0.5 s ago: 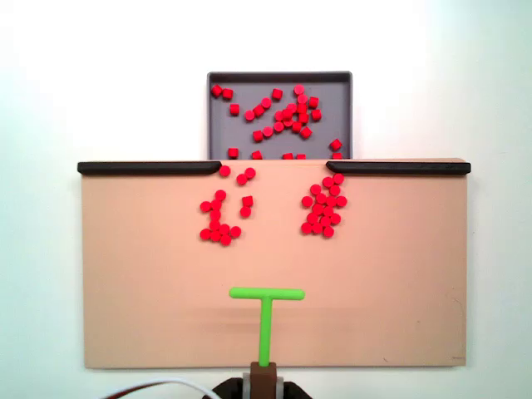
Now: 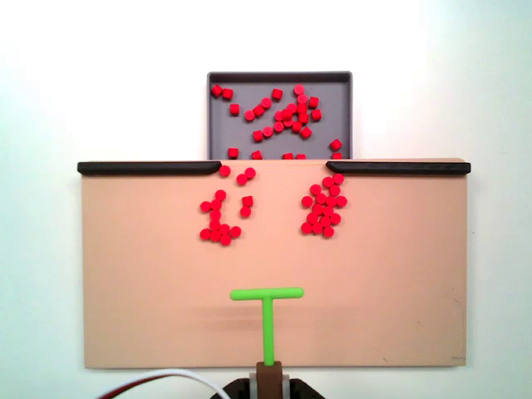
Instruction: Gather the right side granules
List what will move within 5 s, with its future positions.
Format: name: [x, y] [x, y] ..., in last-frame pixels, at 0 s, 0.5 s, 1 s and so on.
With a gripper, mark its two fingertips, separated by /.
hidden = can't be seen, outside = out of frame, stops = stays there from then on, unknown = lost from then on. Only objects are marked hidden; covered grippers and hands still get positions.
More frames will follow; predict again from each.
green T-shaped pusher with brown handle: [269, 344] [269, 344] [269, 344] [269, 344] [269, 344] [269, 345] [290, 344] [346, 322] [399, 294] [405, 269] [412, 251]
black robot gripper: [253, 377]/[287, 377] [253, 377]/[287, 377] [253, 377]/[287, 377] [254, 376]/[287, 377] [254, 376]/[288, 377] [254, 377]/[288, 378] [279, 379]/[312, 376] [350, 356]/[377, 342] [417, 327]/[438, 301] [430, 298]/[443, 269] [434, 280]/[448, 250]

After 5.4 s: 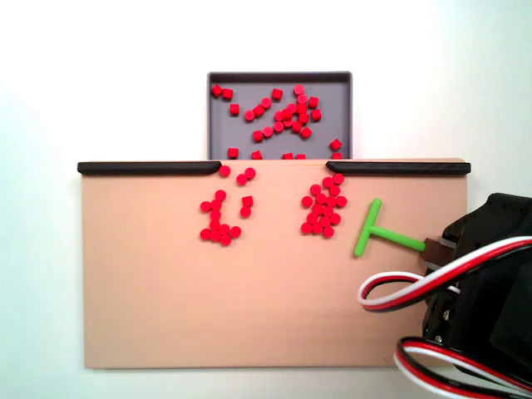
green T-shaped pusher with brown handle: [407, 240] [396, 229] [387, 229] [373, 227] [359, 225] [345, 223] [329, 227] [324, 229] [353, 219] [269, 318] [273, 320]
cluster of red granules: [323, 206] [323, 206] [323, 206] [315, 203] [306, 200] [297, 197] [287, 196] stops
black robot gripper: [430, 268]/[443, 239] [419, 256]/[432, 229] [408, 256]/[422, 227] [394, 254]/[407, 225] [379, 251]/[392, 223] [364, 250]/[378, 222] [347, 255]/[360, 227] [342, 257]/[355, 229] [359, 258]/[390, 239] [251, 347]/[287, 350] [254, 349]/[289, 352]

